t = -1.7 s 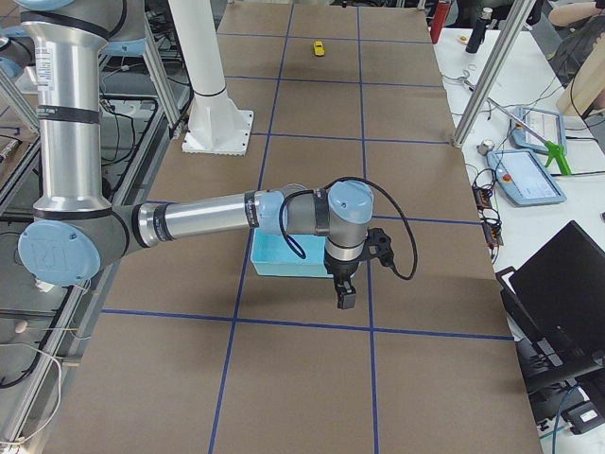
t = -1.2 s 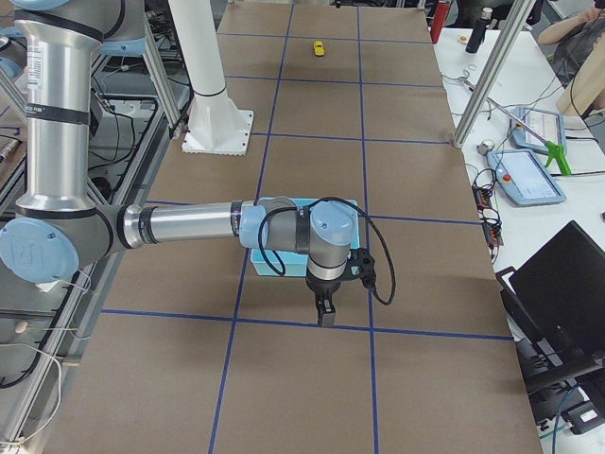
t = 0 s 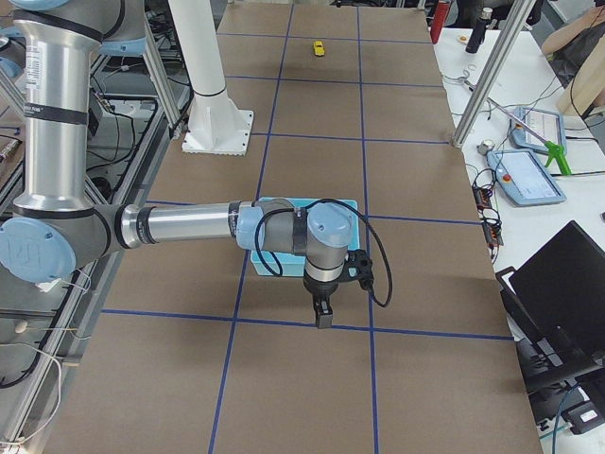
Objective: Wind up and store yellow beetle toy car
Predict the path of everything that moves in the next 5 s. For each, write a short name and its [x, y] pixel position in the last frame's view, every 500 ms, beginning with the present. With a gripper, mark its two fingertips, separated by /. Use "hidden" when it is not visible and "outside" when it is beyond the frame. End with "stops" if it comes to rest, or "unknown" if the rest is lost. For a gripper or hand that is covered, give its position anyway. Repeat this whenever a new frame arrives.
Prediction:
robot's left gripper: outside/[341, 5] outside/[344, 5] outside/[343, 5] [345, 10]/[338, 17] [336, 23]/[326, 28] [334, 24]/[321, 27] [333, 24]/[317, 25] [329, 26]/[313, 27] [335, 28]/[319, 30] [335, 30]/[319, 31] [330, 36]/[314, 37]
robot's right gripper: [313, 291]/[319, 324] [313, 291]/[319, 324] [313, 292]/[318, 325] [313, 292]/[318, 326] [314, 292]/[319, 326] [313, 293]/[318, 327] [313, 293]/[318, 327] [312, 297]/[316, 331] [315, 289]/[319, 324] [304, 294]/[306, 329] [305, 294]/[307, 329]

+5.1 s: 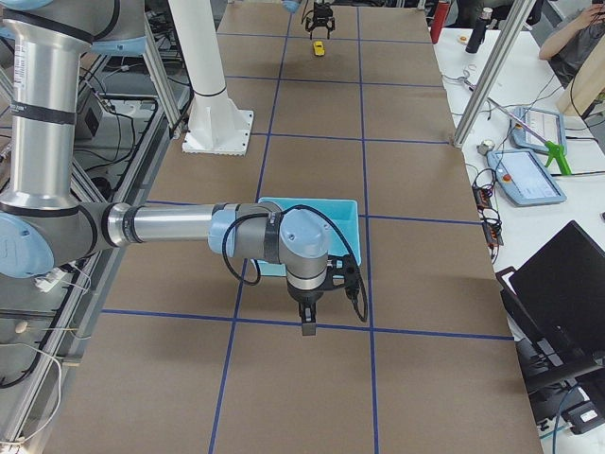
robot's left gripper: [330, 38]/[314, 38] [330, 41]/[314, 41] [329, 42]/[313, 43] [328, 45]/[312, 46] [329, 48]/[313, 48] [328, 50]/[313, 50] [326, 51]/[314, 51] [324, 52]/[316, 52] [327, 53]/[317, 52] [330, 58]/[321, 58] [331, 65]/[322, 64]

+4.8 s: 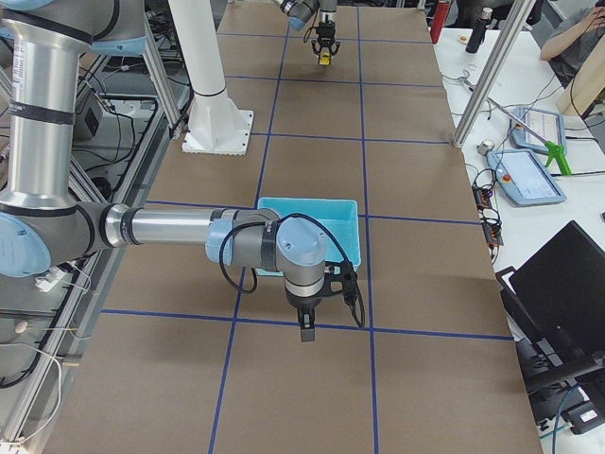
yellow beetle toy car: [325, 58] [323, 59] [322, 60] [320, 59] [318, 58] [316, 56] stops
robot's left gripper: [331, 63]/[322, 62] [329, 66]/[320, 65] [327, 66]/[318, 65] [325, 64]/[315, 63] [323, 63]/[315, 62] [322, 61]/[313, 60] [320, 59]/[312, 58] stops

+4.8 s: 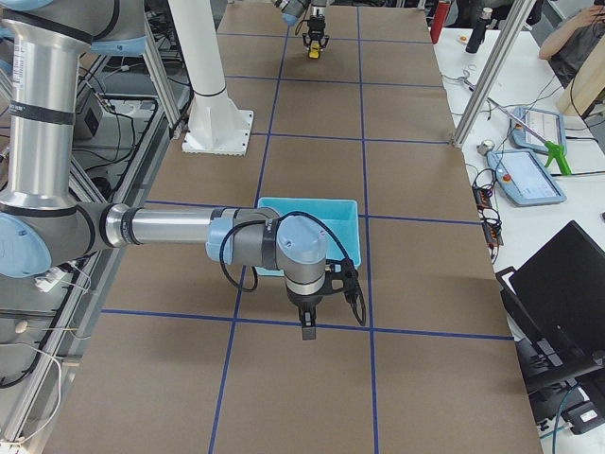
yellow beetle toy car: [315, 51] [312, 64] [309, 76] [305, 96] [299, 120] [298, 127] [298, 128] [298, 129] [298, 129] [298, 129] hidden
robot's left gripper: [320, 55]/[312, 55] [323, 54]/[312, 53] [327, 50]/[310, 49] [328, 49]/[312, 48] [328, 49]/[312, 48] [328, 48]/[312, 48] [333, 38]/[317, 39] [331, 8]/[321, 13] outside outside outside
robot's right gripper: [305, 297]/[308, 333] [305, 297]/[308, 333] [305, 297]/[308, 333] [305, 297]/[308, 333] [305, 297]/[308, 333] [305, 297]/[308, 333] [306, 297]/[309, 333] [309, 293]/[313, 329] [318, 287]/[325, 321] [343, 242]/[361, 267] [358, 200]/[380, 218]

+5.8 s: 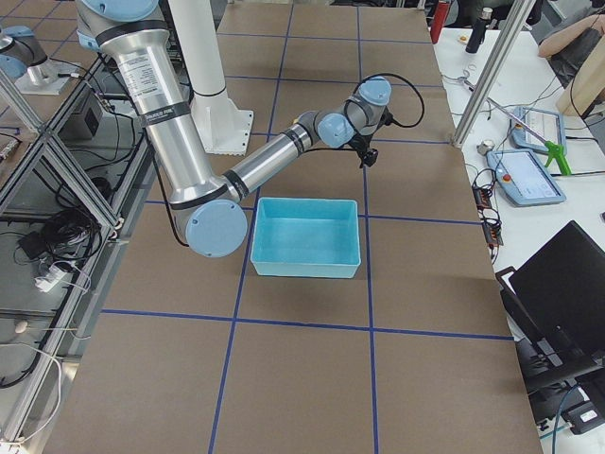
yellow beetle toy car: hidden hidden hidden [298, 129] [298, 129] [298, 129] [298, 129] [300, 128] [306, 127] [312, 126] [328, 140]
robot's right gripper: [342, 150]/[362, 167] [339, 132]/[361, 140] [325, 121]/[345, 129] [311, 120]/[329, 129] [306, 129]/[325, 134] [300, 129]/[321, 133] [287, 128]/[307, 132] [287, 131]/[305, 134] [289, 132]/[304, 135] [298, 131]/[309, 133] [329, 133]/[341, 137]

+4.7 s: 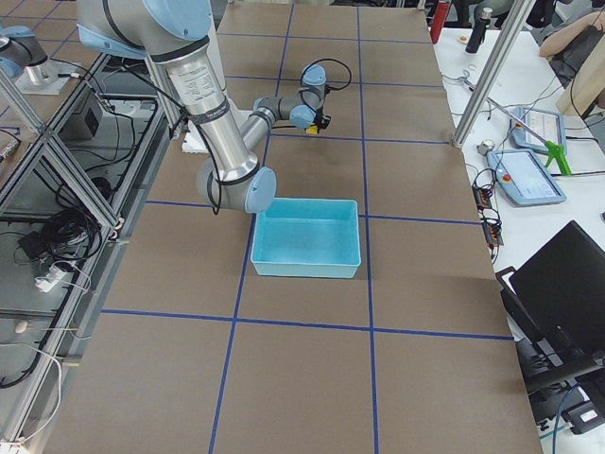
yellow beetle toy car: [314, 126] [336, 149] [358, 172] [355, 206] [341, 222] [337, 234] [336, 245] [335, 254] hidden hidden hidden
robot's right gripper: [309, 129]/[320, 132] [341, 139]/[353, 143] [356, 165]/[369, 171] [344, 210]/[357, 218] [328, 228]/[340, 237] [325, 228]/[337, 237] [318, 223]/[340, 241] [330, 244]/[350, 266] [355, 284]/[367, 317] [366, 295]/[358, 327] [361, 300]/[348, 331]

